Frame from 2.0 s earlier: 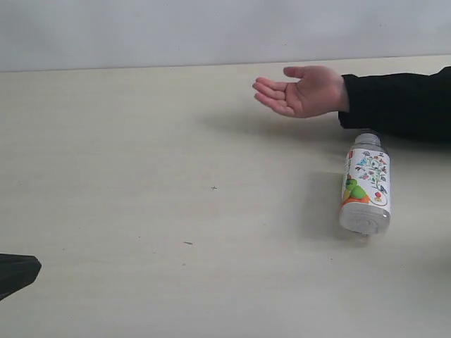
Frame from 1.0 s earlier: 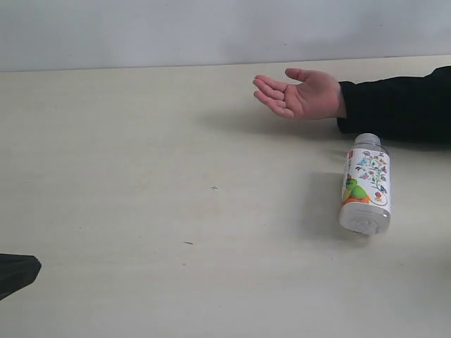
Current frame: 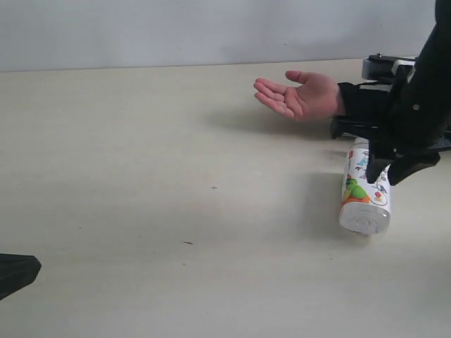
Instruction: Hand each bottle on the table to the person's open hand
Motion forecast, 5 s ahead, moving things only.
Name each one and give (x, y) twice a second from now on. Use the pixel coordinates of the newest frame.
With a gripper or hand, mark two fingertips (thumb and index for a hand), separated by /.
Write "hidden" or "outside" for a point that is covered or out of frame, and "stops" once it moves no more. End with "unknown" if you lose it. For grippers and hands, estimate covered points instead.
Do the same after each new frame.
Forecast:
clear bottle with colorful label: (366, 184) (362, 186) (359, 187) (366, 177) (373, 140) (346, 52) (310, 72) (297, 91) stops
robot's right gripper: (370, 175)/(390, 177) (334, 173)/(390, 183) (331, 177)/(379, 186) (341, 190)/(385, 196) (345, 140)/(393, 143) (323, 30)/(367, 31) (287, 70)/(321, 67) (280, 86)/(312, 83) (281, 86)/(319, 82) outside (346, 20)/(346, 20)

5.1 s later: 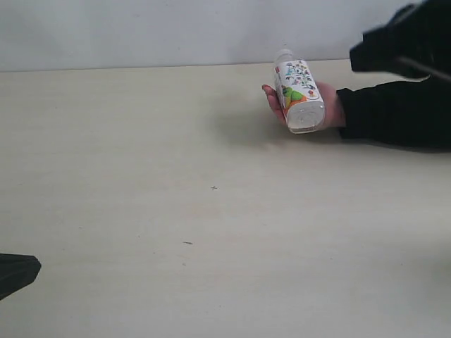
clear bottle with colorful label: (298, 92) (434, 65) hidden hidden hidden hidden hidden hidden hidden hidden hidden
person's hand: (295, 76)/(263, 87) (424, 18)/(420, 61) outside outside outside outside outside outside outside outside outside
robot's left gripper: (33, 269)/(33, 270) (33, 269)/(33, 270) (33, 269)/(33, 270) (33, 269)/(33, 270) (33, 270)/(33, 270) (33, 270)/(33, 270) (33, 270)/(33, 270) (33, 270)/(33, 270) (33, 270)/(33, 270) outside outside
robot's right gripper: (352, 53)/(353, 53) (382, 117)/(382, 117) (382, 117)/(382, 117) (406, 90)/(406, 90) outside outside outside outside stops

